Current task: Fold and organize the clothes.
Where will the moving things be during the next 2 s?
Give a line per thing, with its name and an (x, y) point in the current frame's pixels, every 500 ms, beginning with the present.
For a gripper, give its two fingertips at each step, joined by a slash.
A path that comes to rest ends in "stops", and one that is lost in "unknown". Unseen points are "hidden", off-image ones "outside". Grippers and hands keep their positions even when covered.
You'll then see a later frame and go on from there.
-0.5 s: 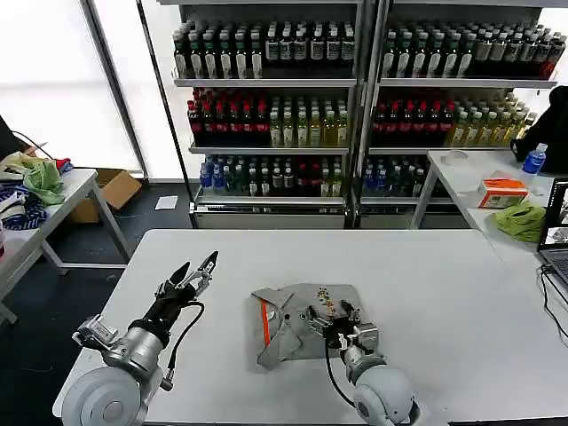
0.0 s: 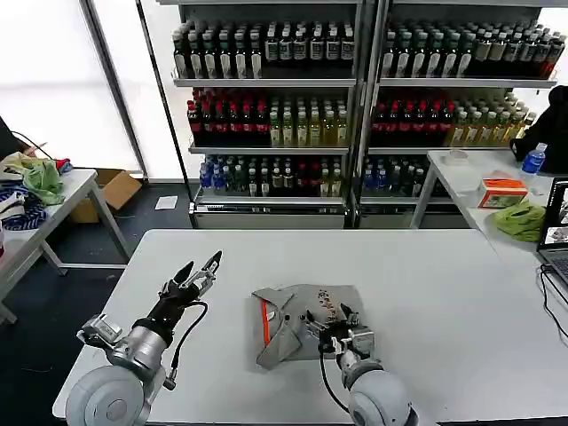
robot's left gripper: (196, 260)/(219, 251) (183, 264)/(209, 257) (145, 278)/(180, 278) (129, 298)/(169, 301) (135, 305)/(174, 312)
robot's right gripper: (307, 310)/(336, 303) (323, 275)/(354, 269) (369, 285)/(401, 280) (387, 309)/(419, 304) (383, 310)/(416, 303)

